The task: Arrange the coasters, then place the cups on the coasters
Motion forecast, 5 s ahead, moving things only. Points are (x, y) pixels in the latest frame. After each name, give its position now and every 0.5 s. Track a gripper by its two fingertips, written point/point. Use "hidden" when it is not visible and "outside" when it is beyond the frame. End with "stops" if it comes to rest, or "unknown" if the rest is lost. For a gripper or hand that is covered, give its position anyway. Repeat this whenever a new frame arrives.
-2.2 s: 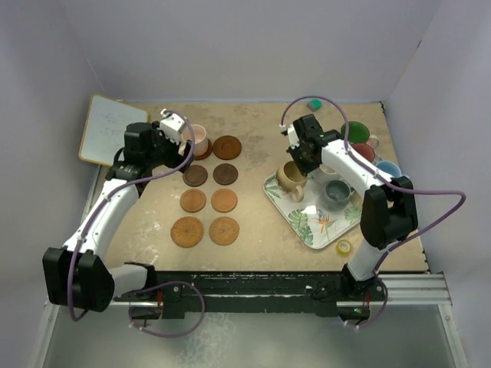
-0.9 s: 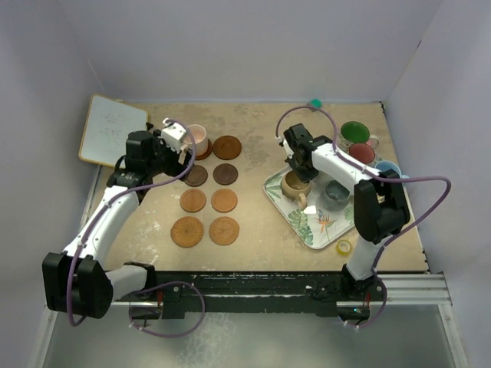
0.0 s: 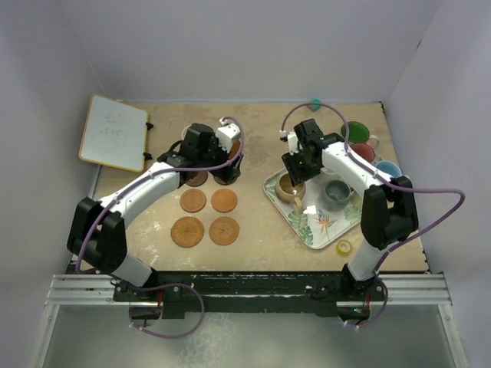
tan mug: (291, 189) (291, 189) (291, 189) (291, 189) (291, 190) (291, 190) (290, 191) (286, 188) (274, 172) (251, 147) (236, 140)
robot's left gripper: (223, 160)/(240, 173) (254, 167)/(271, 178) (275, 174)/(291, 182) (279, 181)/(287, 185) (284, 177)/(288, 180) (282, 172)/(291, 181) (280, 181)/(286, 186) (280, 182)/(282, 184) (268, 162)/(270, 164) (249, 130)/(251, 133) (234, 128)/(236, 131)
robot's right gripper: (293, 185)/(303, 180) (299, 177)/(312, 171) (316, 170)/(332, 165) (320, 168)/(336, 164) (322, 167)/(338, 163) (327, 165)/(344, 161) stops

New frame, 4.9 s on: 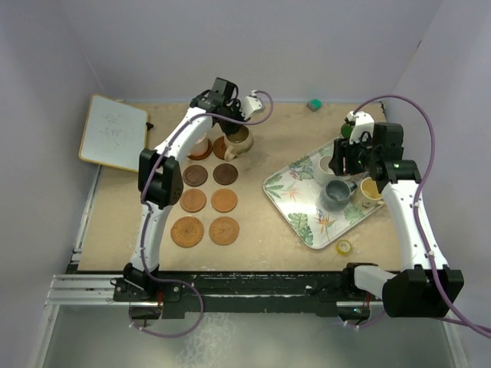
tan mug: (239, 141) (228, 140) stops
robot's left gripper: (237, 129)/(238, 131) (227, 125)/(228, 127) (225, 128)/(226, 131) (225, 129)/(226, 131) (226, 129)/(226, 131) (226, 128)/(228, 133) (226, 129)/(227, 133) (226, 129)/(227, 133) (225, 123)/(229, 132) (218, 97)/(227, 115) (208, 128)/(218, 148)
robot's right gripper: (330, 164)/(346, 160) (330, 165)/(346, 160) (330, 166)/(346, 161) (329, 166)/(346, 161) (330, 166)/(346, 161) (330, 166)/(346, 161) (329, 166)/(346, 161) (329, 166)/(346, 161) (329, 166)/(346, 161) (330, 174)/(346, 166) (329, 168)/(343, 155)

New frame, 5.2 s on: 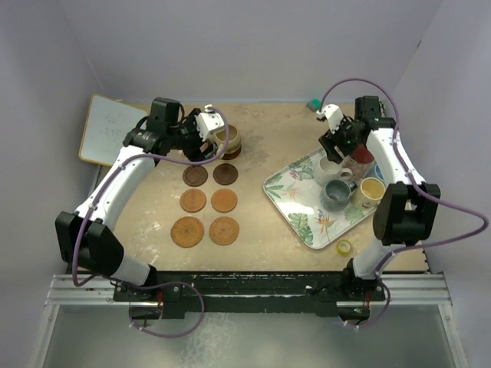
white mug: (329, 171) (326, 171) (321, 172) (308, 176) (304, 179) (298, 184) (295, 187) (295, 188) (294, 188) (293, 190) (293, 192)
robot's left gripper: (204, 135)/(214, 156) (202, 136)/(212, 158) (201, 140)/(212, 162) (200, 139)/(211, 162) (201, 141)/(212, 164) (201, 144)/(212, 167) (201, 145)/(212, 168) (202, 146)/(213, 169) (201, 146)/(213, 169) (206, 144)/(220, 165) (229, 157)/(244, 173)
robot's right gripper: (329, 159)/(341, 145) (325, 165)/(332, 151) (315, 167)/(319, 159) (305, 167)/(311, 161) (306, 173)/(314, 168) (298, 182)/(307, 177) (298, 188)/(313, 179) (301, 195)/(316, 181) (300, 202)/(312, 187) (297, 213)/(308, 200) (290, 220)/(298, 206)

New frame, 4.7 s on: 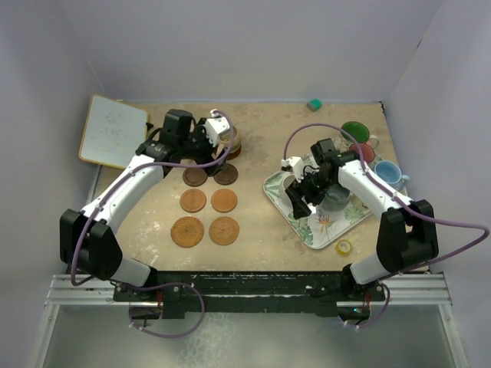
white mug: (293, 191) (292, 192) (292, 192) (292, 193) (292, 194) (292, 195) (293, 196) (293, 197) (286, 197) (261, 192) (219, 185)
robot's left gripper: (215, 147)/(228, 166) (230, 160)/(246, 173) (251, 159)/(268, 170) (278, 172)/(295, 182) (279, 183)/(289, 189) (286, 183)/(290, 187) (287, 184)/(290, 186) (288, 186)/(290, 188) (286, 183)/(287, 185) (261, 172)/(262, 174) (220, 170)/(220, 172)
robot's right gripper: (294, 217)/(304, 204) (291, 217)/(299, 202) (316, 183)/(336, 173) (328, 180)/(350, 173) (328, 179)/(350, 173) (328, 180)/(350, 173) (330, 180)/(353, 173) (332, 179)/(355, 173) (337, 177)/(360, 171) stops

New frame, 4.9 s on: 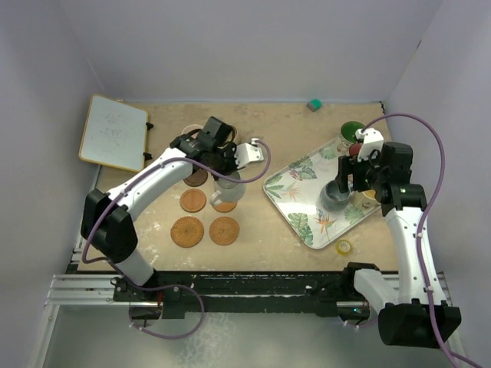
white mug: (228, 189) (199, 175) (195, 176) (193, 175) (193, 172) stops
robot's left gripper: (230, 171)/(230, 174) (199, 159)/(200, 161) (194, 162)/(194, 164) (195, 161)/(196, 163) (195, 158)/(195, 160) (194, 158)/(195, 160) (194, 155)/(195, 160) (191, 137)/(194, 145) (188, 142)/(197, 156) (190, 147)/(199, 160) (188, 152)/(198, 165)
robot's right gripper: (337, 178)/(360, 173) (333, 179)/(359, 171) (331, 182)/(358, 173) (329, 183)/(356, 173) (329, 183)/(355, 173) (329, 183)/(355, 173) (329, 183)/(355, 173) (330, 184)/(354, 172) (335, 185)/(351, 165) (333, 186)/(340, 167) (328, 192)/(332, 179)

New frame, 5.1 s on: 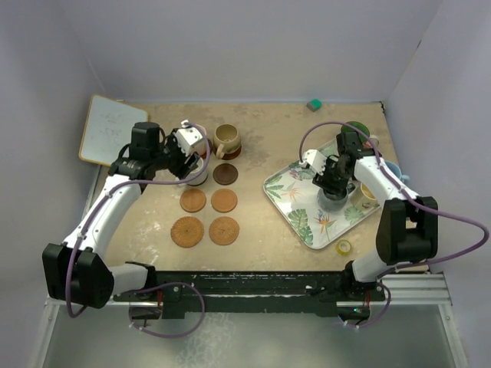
dark gray mug: (333, 197) (322, 200) (312, 204) (309, 205) (306, 207) (303, 206) (303, 198) stops
robot's left gripper: (188, 152)/(198, 165) (189, 155)/(198, 168) (189, 155)/(198, 169) (189, 155)/(198, 168) (188, 157)/(198, 170) (188, 159)/(198, 173) (197, 158)/(206, 173) (220, 162)/(228, 178) (248, 161)/(259, 174) (276, 176)/(288, 186) (291, 179)/(302, 186)
robot's right gripper: (327, 192)/(331, 180) (317, 193)/(322, 185) (305, 193)/(310, 189) (303, 198)/(309, 184) (301, 199)/(302, 189) (305, 196)/(305, 196) (315, 185)/(315, 184) (312, 185)/(314, 183) (307, 182)/(316, 178) (326, 173)/(338, 170) (330, 173)/(341, 170)

